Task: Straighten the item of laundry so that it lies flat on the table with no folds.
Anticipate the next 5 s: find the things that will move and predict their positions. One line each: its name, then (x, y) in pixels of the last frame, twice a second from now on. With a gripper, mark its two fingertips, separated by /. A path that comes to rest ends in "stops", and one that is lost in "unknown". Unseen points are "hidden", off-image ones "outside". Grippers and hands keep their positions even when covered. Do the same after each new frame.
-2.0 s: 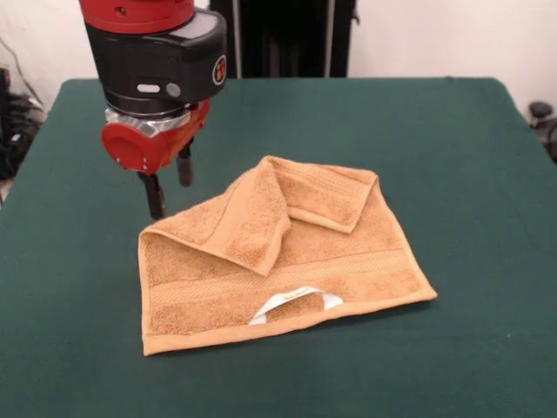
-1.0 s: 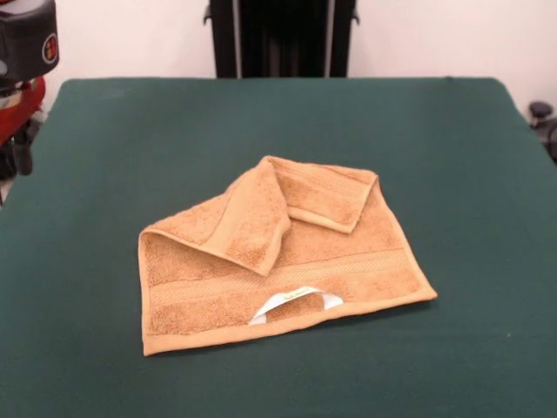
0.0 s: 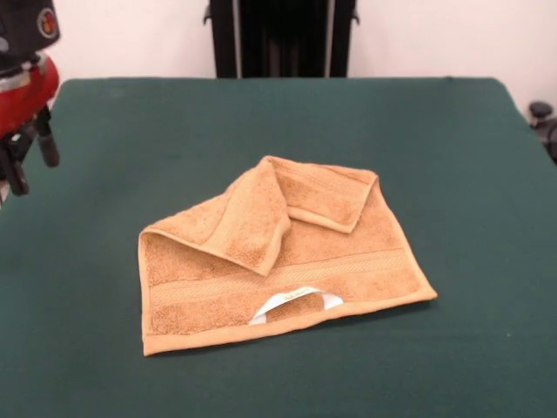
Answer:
gripper: (16, 187)/(41, 168) outside/(9, 167) (5, 190)/(26, 174) (78, 225)/(92, 206) (197, 286)/(199, 259) (230, 326)/(230, 295) (174, 326)/(180, 296) (164, 296)/(172, 267) (211, 268)/(215, 239) (214, 269)/(217, 241) (122, 264)/(133, 236)

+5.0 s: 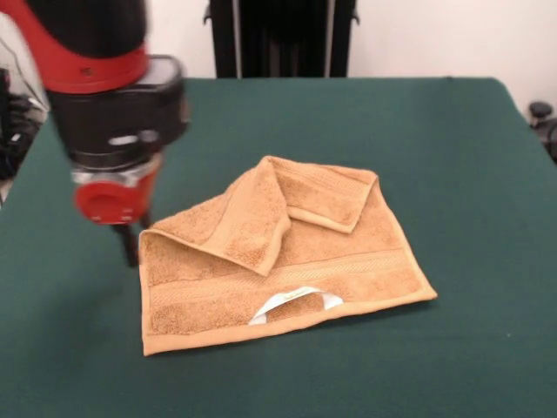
orange towel: (278, 257) (278, 257) (278, 257) (278, 257) (278, 257) (278, 257) (278, 257) (278, 257) (276, 258) (257, 259) (253, 259)
gripper: (122, 264)/(133, 236) (21, 258)/(40, 231) (23, 256)/(40, 229) (76, 226)/(88, 201) (93, 224)/(105, 200) (101, 235)/(111, 211) (143, 252)/(149, 228) (217, 287)/(216, 261) (204, 291)/(205, 265) (172, 286)/(176, 265) (169, 270)/(169, 270)

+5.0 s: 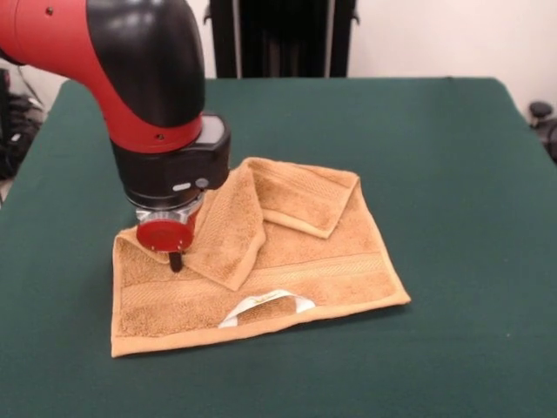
orange towel: (253, 259) (252, 259) (250, 259) (245, 251) (238, 245) (235, 241) (228, 234) (212, 222) (204, 216) stops
gripper: (170, 270)/(170, 270) (169, 271)/(169, 271) (164, 265)/(164, 265) (119, 221)/(119, 221) (111, 193)/(111, 193) (118, 190)/(118, 190) (122, 176)/(122, 176) (120, 159)/(120, 159) (127, 159)/(127, 159) (127, 158)/(127, 158) (131, 156)/(131, 156)

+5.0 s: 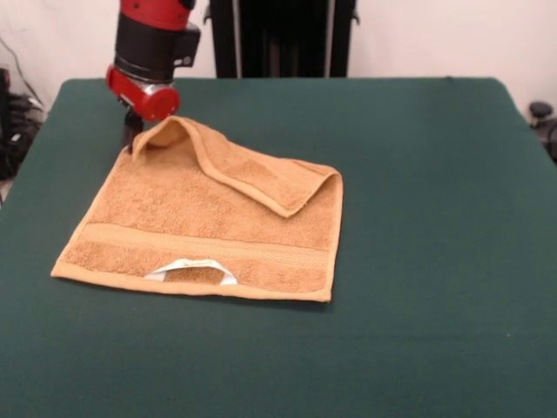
gripper: (132, 155)/(132, 155) (117, 154)/(105, 140) (99, 147)/(90, 133) (60, 130)/(56, 116) outside outside outside (3, 205)/outside outside outside outside

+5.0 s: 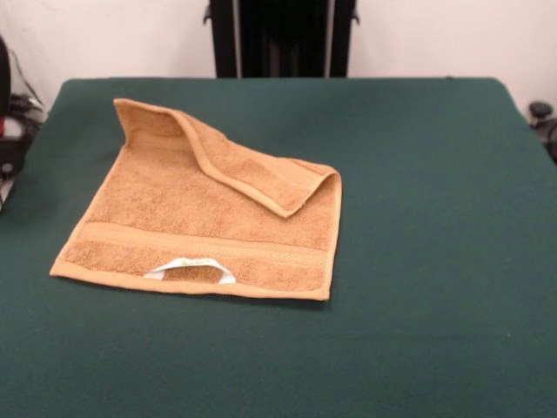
gripper: outside outside outside (47, 232)/(45, 213) (93, 245)/(88, 225) (131, 260)/(128, 239) (146, 259)/(146, 236) (145, 244)/(149, 221) (180, 222)/(186, 198) (183, 216)/(193, 193) (201, 211)/(212, 186)

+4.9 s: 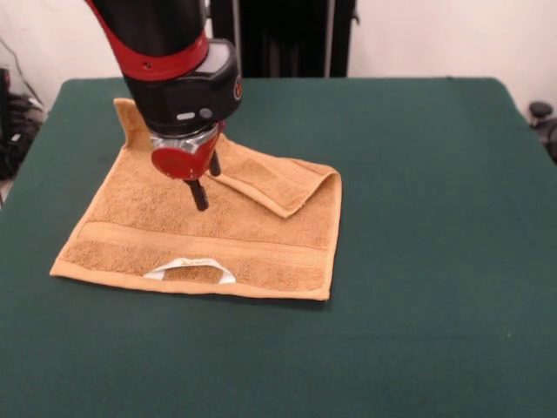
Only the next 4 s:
orange towel: (200, 209) (200, 209) (197, 207) (131, 192) (78, 176) (64, 174) stops
gripper: (199, 210)/(210, 185) (210, 218)/(220, 193) (197, 212)/(209, 190) (131, 195)/(144, 176) (71, 177)/(84, 159) (54, 174)/(68, 157) (57, 174)/(69, 157) stops

